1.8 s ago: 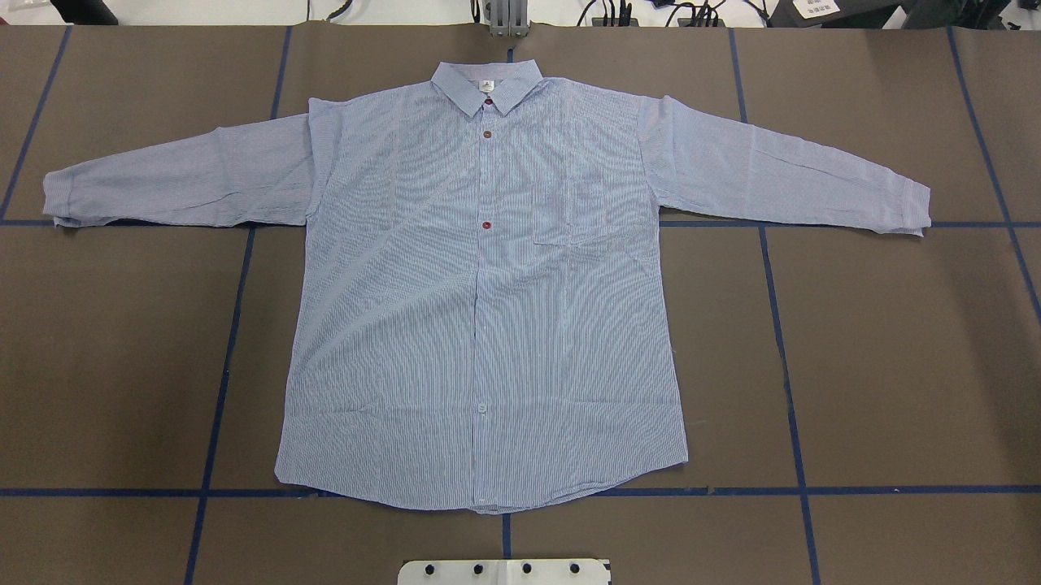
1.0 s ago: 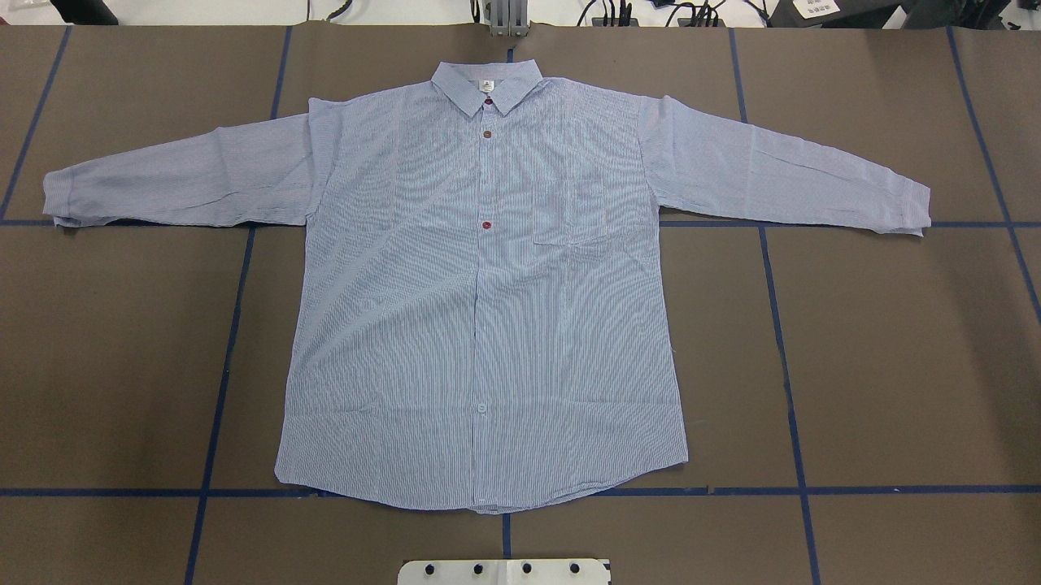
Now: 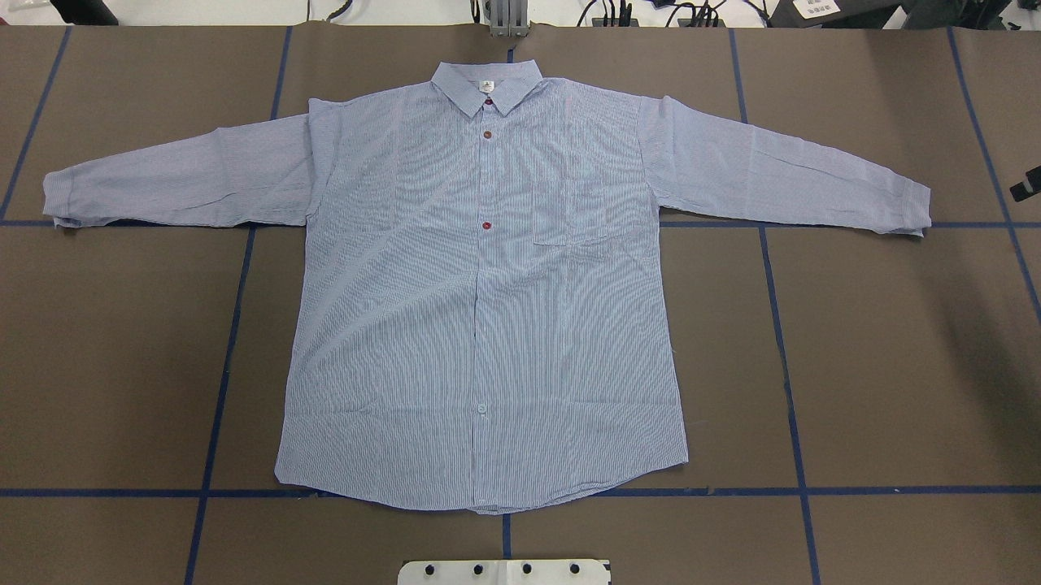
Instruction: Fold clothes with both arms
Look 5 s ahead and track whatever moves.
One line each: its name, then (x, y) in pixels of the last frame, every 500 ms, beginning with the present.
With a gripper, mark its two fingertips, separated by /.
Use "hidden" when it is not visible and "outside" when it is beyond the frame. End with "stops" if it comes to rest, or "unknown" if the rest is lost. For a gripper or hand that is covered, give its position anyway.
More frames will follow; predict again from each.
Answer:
light blue striped shirt: (485, 275) (485, 275) (485, 275) (485, 275) (485, 275) (485, 275) (485, 275) (482, 274) (474, 273) (459, 276) (452, 280)
robot's right gripper: (1022, 194)/outside (921, 201)/(971, 194) (904, 212)/(955, 206) (898, 226)/(948, 220) (893, 231)/(935, 227) (888, 224)/(912, 221) (889, 202)/(892, 202) (873, 179)/(876, 178) (788, 107)/(791, 106) (668, 45)/(670, 44) (583, 36)/(586, 35)

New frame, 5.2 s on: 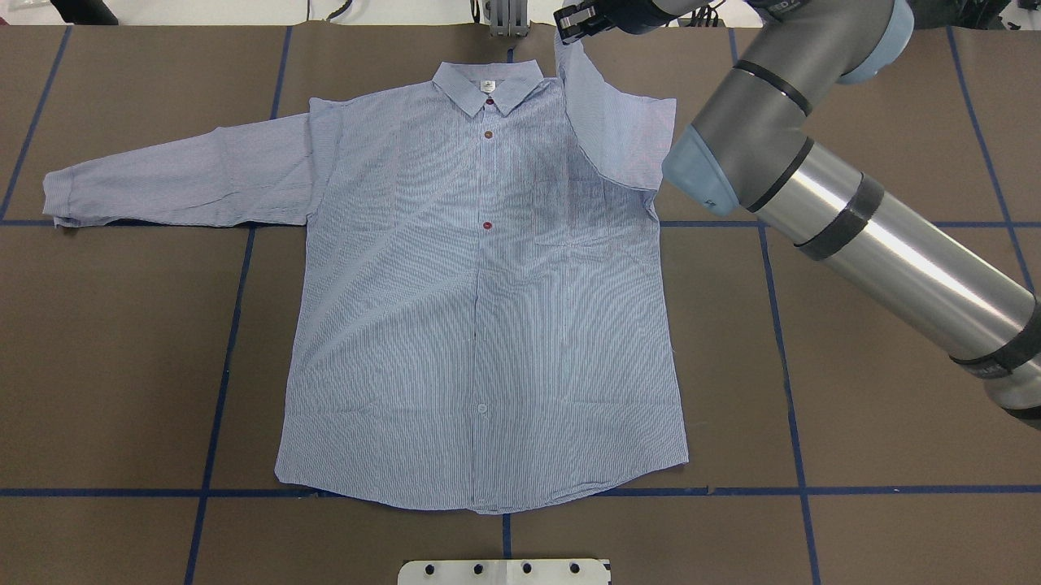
robot's left gripper: outside outside outside outside outside outside outside outside outside outside/(19, 157) (16, 180)/(68, 177)
robot's right gripper: (564, 35)/(567, 34) (534, 37)/(538, 36) (499, 78)/(502, 77) (455, 123)/(458, 122) (428, 143)/(433, 140) (386, 159)/(425, 136) (377, 162)/(426, 133) (400, 137)/(456, 109) (505, 138)/(569, 114) (585, 143)/(651, 123) (587, 147)/(652, 128)

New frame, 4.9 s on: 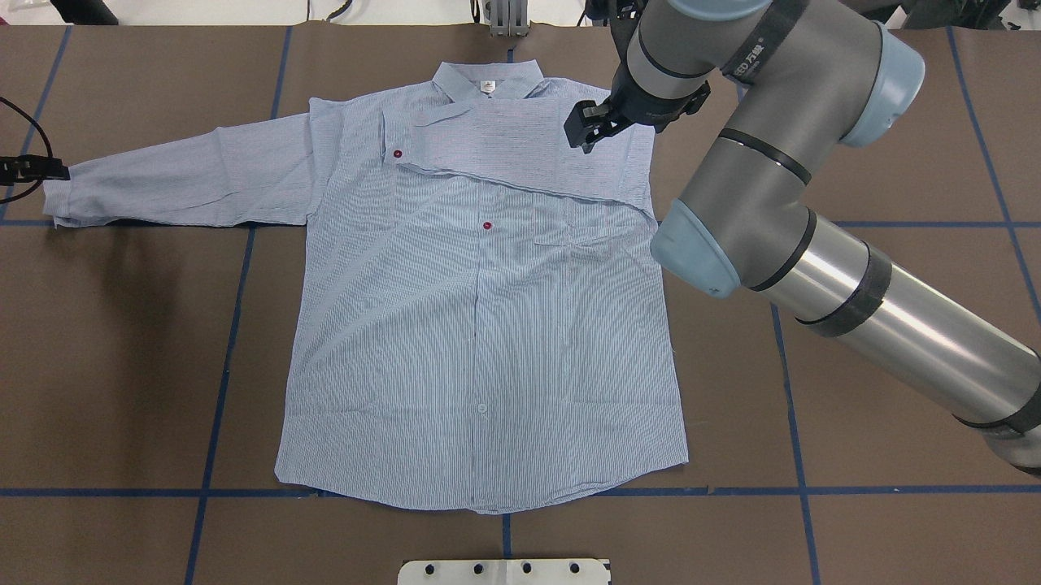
robot's left gripper: (11, 178)/(64, 174) (34, 196)/(81, 192) (27, 204)/(75, 201) (27, 204)/(74, 200) (28, 199)/(72, 196) (30, 198)/(71, 194) (31, 201)/(68, 196) (34, 202)/(66, 198) (54, 199)/(57, 198) (57, 174)/(58, 174) (33, 66)/(34, 66)
robot's right gripper: (587, 146)/(653, 127) (585, 149)/(650, 130) (582, 148)/(648, 129) (584, 149)/(649, 130) (587, 148)/(651, 129) (587, 148)/(651, 129) (585, 147)/(649, 129) (586, 148)/(651, 130) (588, 147)/(652, 129) (589, 145)/(654, 127) (614, 147)/(678, 131)

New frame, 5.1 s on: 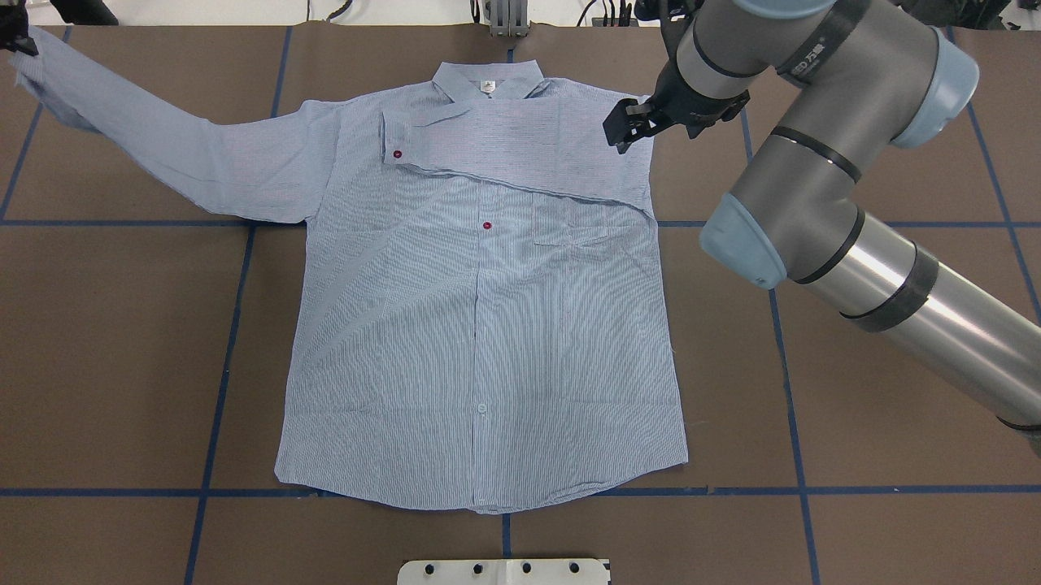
light blue striped shirt: (447, 278) (451, 276) (451, 276) (453, 276) (460, 279) (472, 286) (481, 291) stops
robot's left gripper: (29, 46)/(30, 45) outside outside outside outside (213, 28)/(213, 27) (348, 58)/(349, 57) (425, 56)/(425, 55) (445, 93)/(446, 93) (513, 164)/(513, 163) (545, 206)/(546, 206)
robot's right gripper: (623, 146)/(688, 132) (678, 128)/(745, 122) (705, 109)/(773, 107) (726, 93)/(795, 95) (729, 93)/(798, 95) (734, 95)/(803, 98) (756, 91)/(824, 97) (774, 90)/(842, 96) stops

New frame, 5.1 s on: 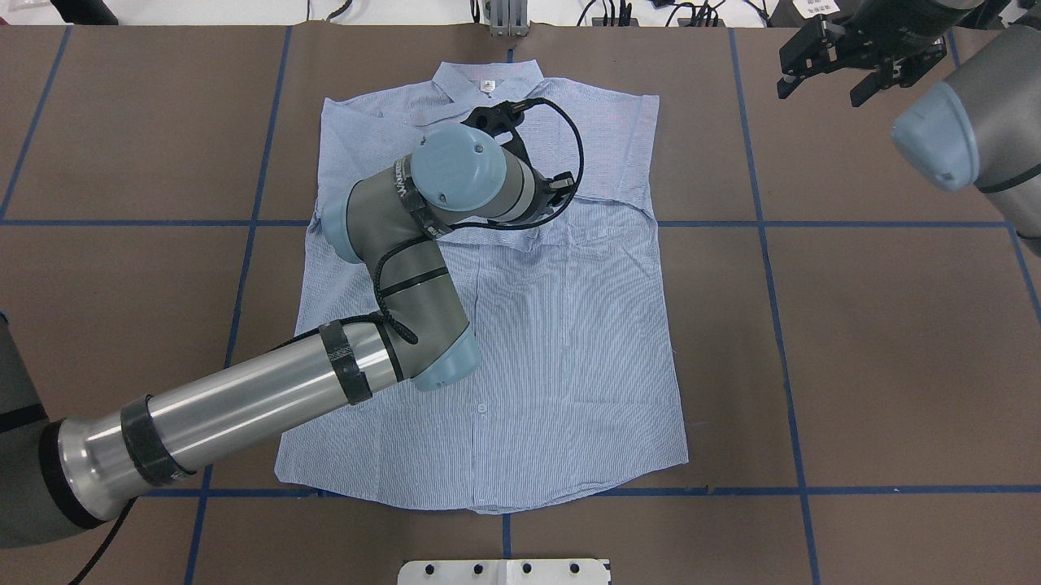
robot's left gripper: (548, 207)/(548, 207) (568, 204)/(570, 203) (575, 213)/(613, 199) (550, 214)/(606, 193) (473, 213)/(530, 192) (381, 212)/(442, 198) (365, 152)/(421, 138) (337, 82)/(391, 69) (312, 64)/(364, 53) (322, 88)/(369, 79) (329, 101)/(368, 94)
robot's right gripper: (782, 94)/(850, 100) (785, 97)/(853, 104) (789, 96)/(856, 103) (792, 110)/(860, 116) (770, 199)/(837, 203) (712, 285)/(778, 291) (685, 341)/(752, 347) (672, 362)/(739, 368) stops

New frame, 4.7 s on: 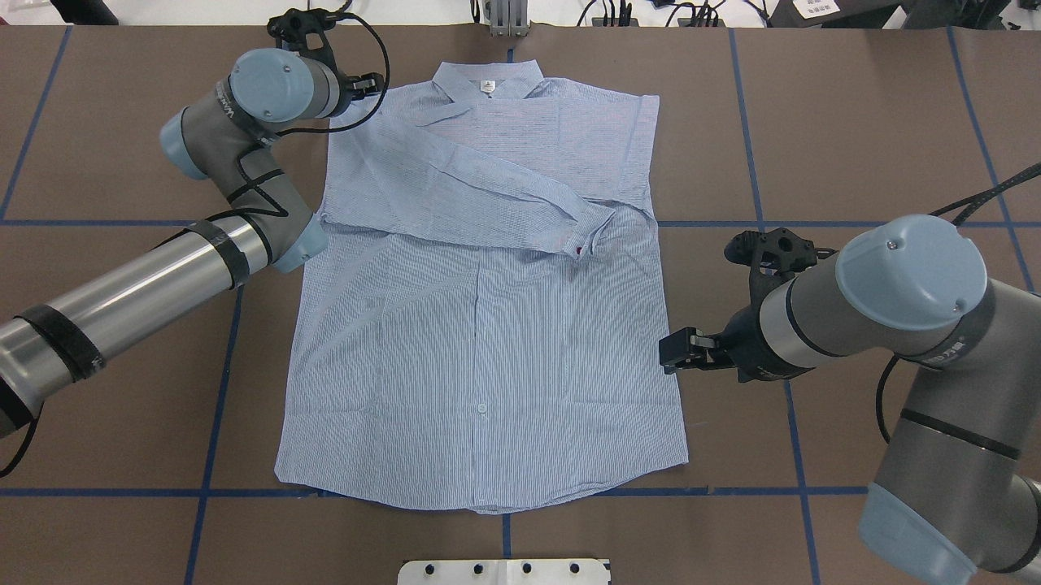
robot's left gripper: (329, 97)/(374, 88) (326, 98)/(361, 92) (331, 93)/(346, 90) (335, 94)/(343, 93) (327, 90)/(328, 90) (313, 85)/(314, 85) (308, 82)/(333, 77) (304, 97)/(359, 85) (265, 130)/(326, 117) (249, 145)/(313, 132) (249, 145)/(313, 132)
robot's right gripper: (669, 366)/(737, 374) (667, 365)/(735, 373) (668, 366)/(736, 373) (670, 366)/(737, 373) (668, 365)/(736, 373) (668, 366)/(736, 373) (671, 367)/(739, 374) (654, 399)/(721, 401) (636, 426)/(700, 424) (634, 432)/(695, 430) (648, 445)/(691, 444)

